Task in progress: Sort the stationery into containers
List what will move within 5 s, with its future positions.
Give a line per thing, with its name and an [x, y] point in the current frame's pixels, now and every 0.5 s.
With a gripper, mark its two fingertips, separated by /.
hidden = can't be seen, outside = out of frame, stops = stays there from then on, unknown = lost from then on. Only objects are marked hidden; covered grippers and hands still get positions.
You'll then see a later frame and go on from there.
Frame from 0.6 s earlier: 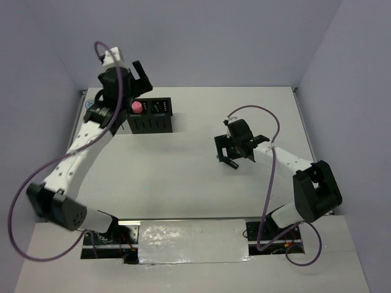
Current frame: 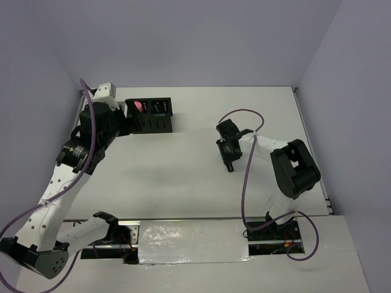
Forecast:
black highlighter with blue cap: [227, 162] [214, 159] [201, 157] [200, 156] hidden hidden [164, 109] stops
robot's left gripper: [123, 120]/[145, 116] [171, 140]/[186, 138] [189, 138]/[202, 136] [200, 138]/[203, 137] [163, 87]/[167, 86] [152, 77]/[156, 76] [147, 94]/[166, 91] [116, 87]/[139, 78] [80, 144]/[106, 134] [64, 170]/[91, 159] [63, 171]/[90, 161]
robot's right gripper: [226, 162]/[231, 161] [207, 157]/[212, 155] [196, 156]/[201, 153] [190, 154]/[206, 146] [212, 148]/[230, 143] [212, 154]/[230, 148] [211, 155]/[229, 150] [223, 148]/[243, 144] [276, 135]/[303, 137] [284, 150]/[310, 153] [281, 152]/[307, 154]

